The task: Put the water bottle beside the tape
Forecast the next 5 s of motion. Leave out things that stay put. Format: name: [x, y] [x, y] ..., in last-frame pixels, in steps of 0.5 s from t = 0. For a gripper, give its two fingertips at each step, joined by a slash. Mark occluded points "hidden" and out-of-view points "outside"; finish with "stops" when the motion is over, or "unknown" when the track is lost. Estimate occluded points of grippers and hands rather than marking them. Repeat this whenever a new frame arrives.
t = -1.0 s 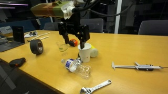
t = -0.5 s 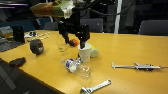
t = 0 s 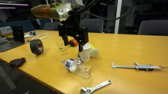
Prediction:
clear plastic water bottle: [77, 68] [78, 69] [80, 70] [82, 72] [81, 75] [78, 77] [78, 72] [84, 48] [75, 24] [61, 18] [52, 23]
gripper: [81, 51]/[67, 46] [73, 63]/[66, 54] [72, 73]/[72, 62] [73, 74]/[78, 64] [72, 76]/[82, 67] [72, 80]/[81, 73] [76, 75]/[79, 70] [86, 50]/[86, 46] [80, 22]/[77, 21] [63, 17]/[59, 17] [55, 22]/[51, 22]

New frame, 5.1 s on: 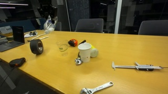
clear plastic water bottle: [50, 25] [45, 29] [41, 33] [40, 41] [40, 44] [48, 45] [53, 45] [55, 45] stops
gripper: [54, 24]/[49, 23] [46, 27]/[41, 27] [44, 32]/[39, 31] [43, 39]/[38, 38] [43, 42]/[36, 42] [46, 43]/[34, 42] [46, 43]/[35, 42] [59, 35]/[48, 35] [76, 16]/[63, 20] [86, 5]/[66, 12] [83, 19]/[61, 22]

